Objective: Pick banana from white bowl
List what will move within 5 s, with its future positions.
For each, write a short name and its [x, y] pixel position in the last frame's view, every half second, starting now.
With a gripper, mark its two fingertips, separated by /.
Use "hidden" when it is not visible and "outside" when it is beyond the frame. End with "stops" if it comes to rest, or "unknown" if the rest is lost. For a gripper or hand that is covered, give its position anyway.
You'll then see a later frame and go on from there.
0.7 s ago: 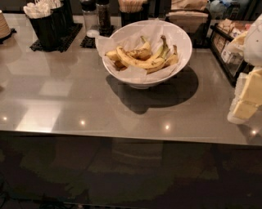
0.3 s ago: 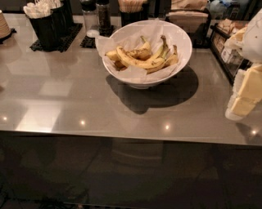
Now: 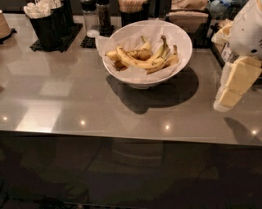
robot gripper with yellow fingers: [221, 108]/[213, 40] [220, 107]/[213, 39] [208, 100]/[203, 38] [190, 90]/[187, 36] [185, 86]/[184, 36] [173, 78]/[177, 32] [166, 72]/[170, 36] [162, 67]/[165, 43] [157, 67]/[159, 44] [148, 65]/[150, 42] [140, 64]/[142, 43]

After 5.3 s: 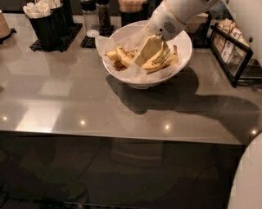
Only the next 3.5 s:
curved spotted yellow banana: [141, 62] [141, 62] [141, 62] [144, 62] [147, 62] [153, 61] [164, 59] [172, 58]
robot gripper with yellow fingers: [136, 65]/[138, 46] [133, 67]/[136, 50] [136, 67]/[137, 55] [143, 70]/[144, 57] [150, 73]/[152, 60] [159, 75]/[161, 61] [171, 74]/[172, 60] [180, 74]/[179, 59]

